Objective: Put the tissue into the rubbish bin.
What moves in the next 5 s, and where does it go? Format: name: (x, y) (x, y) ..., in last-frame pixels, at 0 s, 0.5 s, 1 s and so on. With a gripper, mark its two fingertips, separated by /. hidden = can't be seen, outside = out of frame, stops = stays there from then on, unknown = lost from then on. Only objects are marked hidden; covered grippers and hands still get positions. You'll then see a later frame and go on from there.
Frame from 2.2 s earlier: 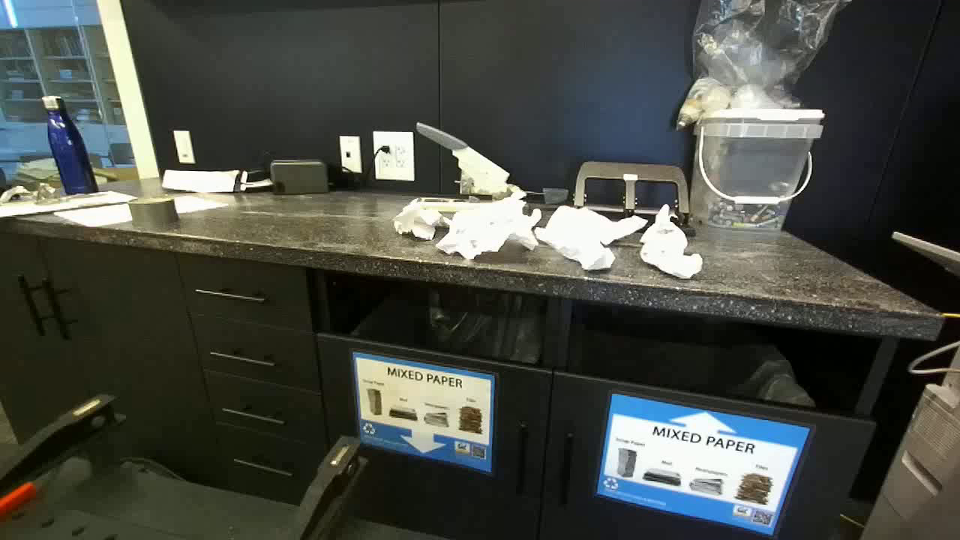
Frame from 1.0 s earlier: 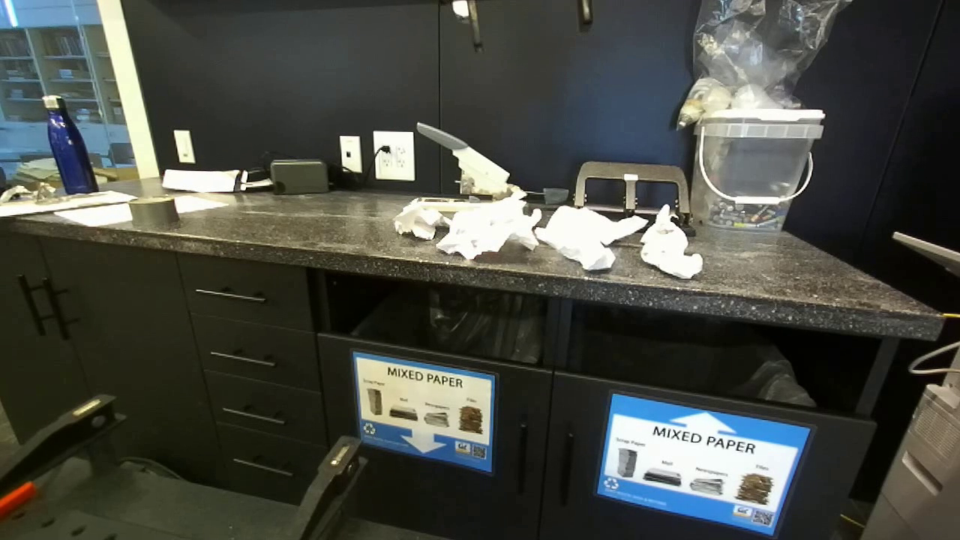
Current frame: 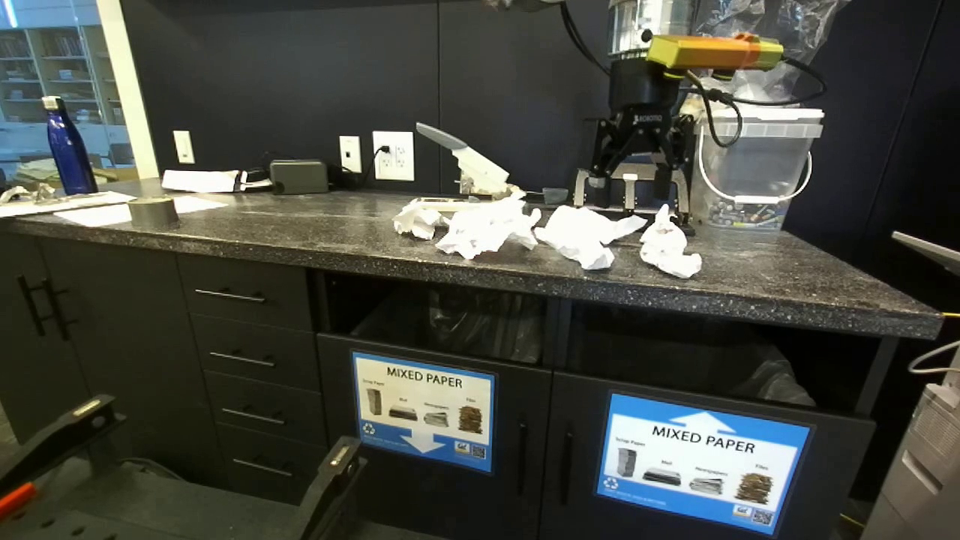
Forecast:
crumpled white tissue: (669, 245) (669, 245) (669, 245) (669, 245) (669, 245) (669, 245) (667, 247) (676, 255) (695, 280) (687, 345) (663, 405)
gripper: (659, 199)/(605, 206) (682, 204)/(637, 213) (699, 231)/(658, 239) (697, 239)/(659, 246) (698, 252)/(663, 258) (691, 270)/(673, 272) (680, 274)/(678, 274) (686, 282)/(685, 282) (728, 313)/(725, 313) (711, 383)/(709, 383) (684, 433)/(682, 432)

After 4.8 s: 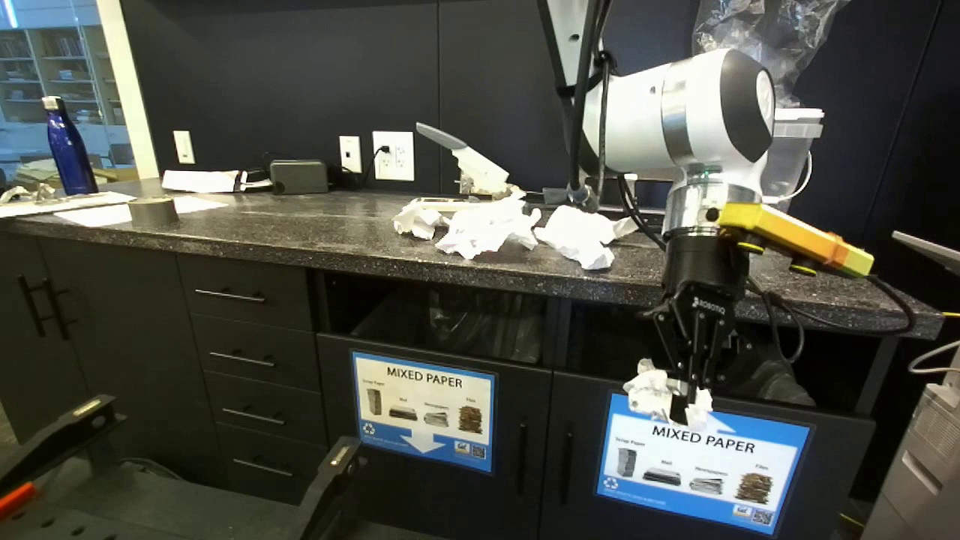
crumpled white tissue: (669, 395) (656, 418) (657, 388) (656, 387) (657, 383) (658, 375) (657, 372) (658, 375) (658, 375) hidden hidden
gripper: (691, 422)/(689, 421) (670, 444)/(667, 444) (664, 412)/(662, 412) (661, 411)/(659, 411) (660, 399)/(658, 399) (661, 389)/(659, 389) (660, 384)/(657, 384) (661, 387)/(659, 388) (672, 387)/(653, 388) (690, 384)/(639, 386) (690, 379)/(632, 381)

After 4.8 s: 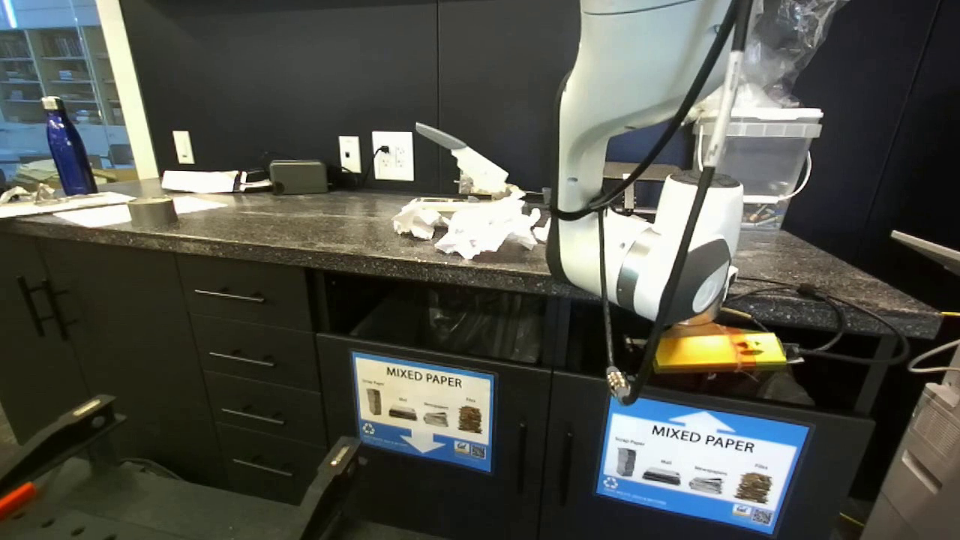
crumpled white tissue: hidden hidden (578, 241) (578, 241) (578, 241) (578, 241) (581, 242) (585, 245) (591, 252) (592, 264) (572, 293)
gripper: (695, 385)/(637, 387) (666, 337)/(607, 337) (625, 229)/(561, 224) (624, 201)/(570, 207) (632, 243)/(586, 254) (620, 240)/(578, 251) (613, 255)/(577, 264) (605, 259)/(591, 262) (611, 267)/(605, 268) (612, 286)/(604, 287) (596, 311)/(587, 312)

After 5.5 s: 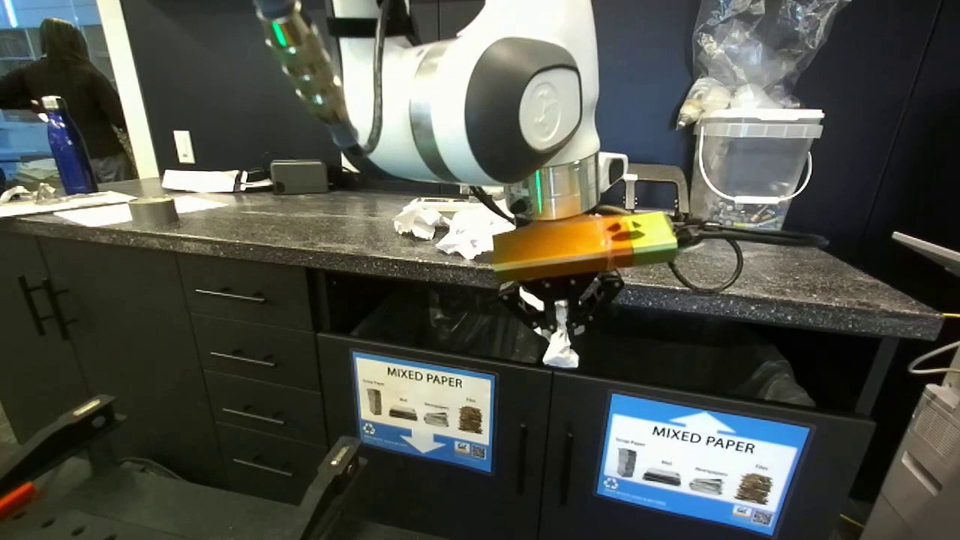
crumpled white tissue: (550, 324) (536, 377) (585, 390) hidden hidden hidden hidden hidden hidden hidden hidden
gripper: (568, 345)/(559, 346) (545, 389)/(537, 389) (591, 389)/(582, 390) (605, 381)/(597, 381) (624, 375)/(616, 374) (624, 363)/(616, 363) (621, 356)/(614, 354) (637, 361)/(605, 355) (652, 368)/(600, 360) (682, 354)/(624, 356) (617, 341)/(556, 345)

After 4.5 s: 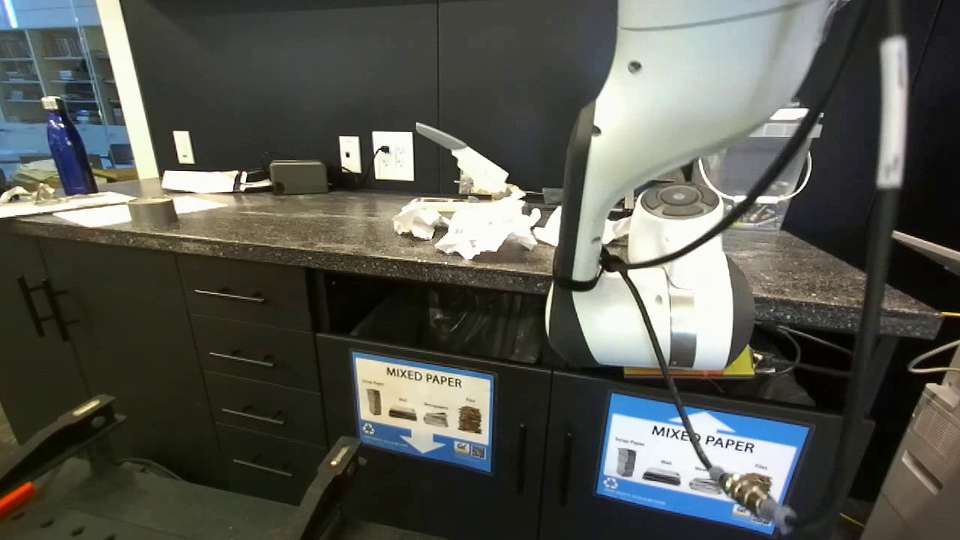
gripper: (681, 357)/(624, 357) (623, 342)/(563, 347) (546, 252)/(486, 260) (571, 153)/(516, 171) (615, 176)/(566, 193) (600, 192)/(560, 204) (592, 207)/(555, 214) (594, 221)/(558, 226) (592, 231)/(556, 237) (590, 232)/(565, 237) (593, 237)/(586, 238)

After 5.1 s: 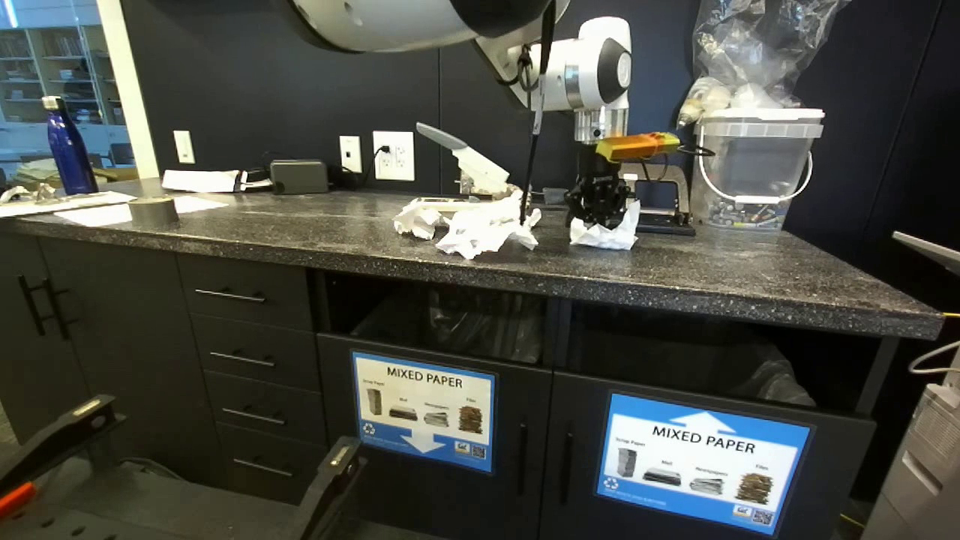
crumpled white tissue: (605, 228) (637, 235) (669, 243) (651, 248) (627, 255) (624, 254) (610, 272) (581, 311) (566, 380) (606, 387) (642, 383)
gripper: (601, 239)/(595, 240) (645, 247)/(638, 249) (664, 253)/(655, 254) (645, 258)/(636, 258) (621, 264)/(612, 263) (618, 263)/(609, 263) (601, 278)/(592, 278) (570, 314)/(559, 314) (549, 375)/(538, 376) (586, 380)/(576, 382) (622, 376)/(613, 378)

